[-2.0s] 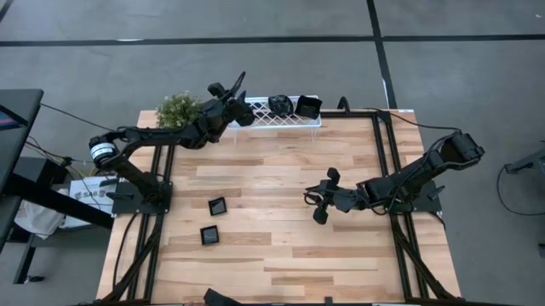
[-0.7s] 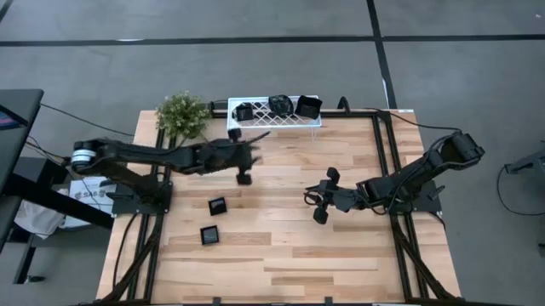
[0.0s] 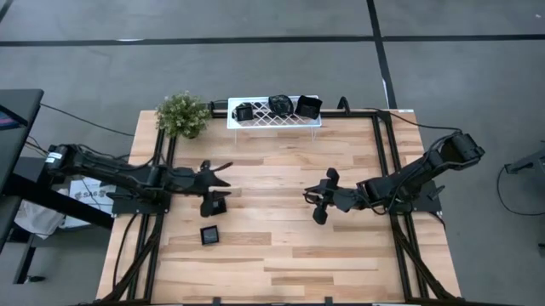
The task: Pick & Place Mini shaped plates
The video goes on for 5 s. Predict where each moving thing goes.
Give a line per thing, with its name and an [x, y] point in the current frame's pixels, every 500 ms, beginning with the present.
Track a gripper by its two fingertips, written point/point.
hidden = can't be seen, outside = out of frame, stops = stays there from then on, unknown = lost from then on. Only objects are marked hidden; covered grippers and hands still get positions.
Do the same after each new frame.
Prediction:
small black square plate: [217, 207] [217, 207] [217, 207] [217, 207] [217, 207] [217, 206] [219, 205] [220, 204] [224, 202] [232, 196] [235, 181]
robot's left gripper: [231, 186]/[231, 192] [220, 191]/[221, 197] [213, 192]/[215, 197] [213, 194]/[215, 199] [214, 196]/[215, 202] [214, 197]/[215, 201] [215, 199]/[216, 199] [217, 198]/[217, 199] [220, 195]/[220, 196] [227, 190]/[227, 190] [232, 174]/[232, 174]

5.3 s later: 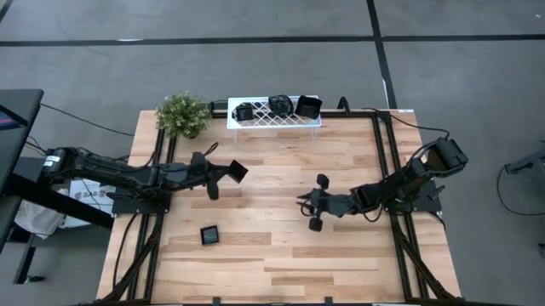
small black square plate: [237, 172] [237, 162] [235, 147] [232, 126] [237, 113] [245, 107] [244, 107] [246, 112] [242, 113] stops
robot's left gripper: [231, 168]/[231, 168] [231, 160]/[232, 161] [230, 148]/[230, 148] [222, 127]/[222, 127] [233, 113]/[234, 113] [238, 109]/[239, 109] [238, 109]/[238, 109] [241, 114]/[242, 114] [236, 116]/[237, 116] stops
robot's right gripper: [296, 203]/[297, 199] [295, 221]/[294, 217] [294, 218]/[293, 214] stops

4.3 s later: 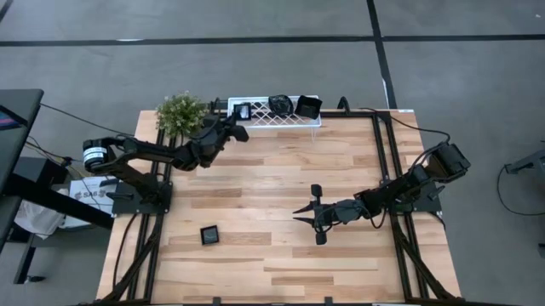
robot's left gripper: [236, 115]/[236, 115] [235, 113]/[236, 113] [235, 112]/[236, 112] [237, 112]/[237, 112] [236, 112]/[237, 112] [235, 111]/[239, 112] [247, 126]/[250, 129] [235, 194]/[235, 199] [214, 222]/[213, 227] stops

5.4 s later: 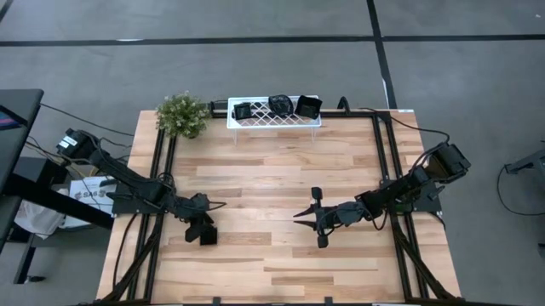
small black square plate: [209, 236] [209, 237] [209, 239] [221, 231] [232, 216] [237, 208] [239, 196] [235, 161] [236, 129] [244, 104] [248, 97]
robot's left gripper: [214, 223]/[213, 227] [213, 227]/[213, 230] [213, 230]/[212, 230] [221, 226]/[221, 226] [233, 204]/[233, 204] [235, 197]/[235, 198] [236, 192]/[236, 192] [231, 156]/[231, 156] [228, 125]/[228, 125] [237, 99]/[237, 99] [238, 94]/[238, 94]
robot's right gripper: [294, 221]/[293, 216] [294, 221]/[293, 217] [294, 221]/[293, 217] [294, 221]/[293, 217] [294, 221]/[293, 217] [293, 219]/[293, 215] [288, 197]/[288, 193] [282, 167]/[283, 163] [276, 148]/[277, 144] [277, 153]/[278, 149] [279, 160]/[280, 156]

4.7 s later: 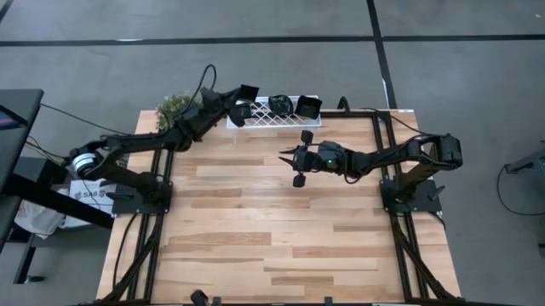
small black square plate: [248, 94] [248, 100] [249, 106] [245, 106] [243, 106] stops
robot's left gripper: [240, 90]/[240, 90] [240, 98]/[240, 98] [241, 102]/[241, 102] [240, 101]/[240, 101] [237, 102]/[237, 102] [236, 101]/[237, 102] [237, 102]/[241, 105] stops

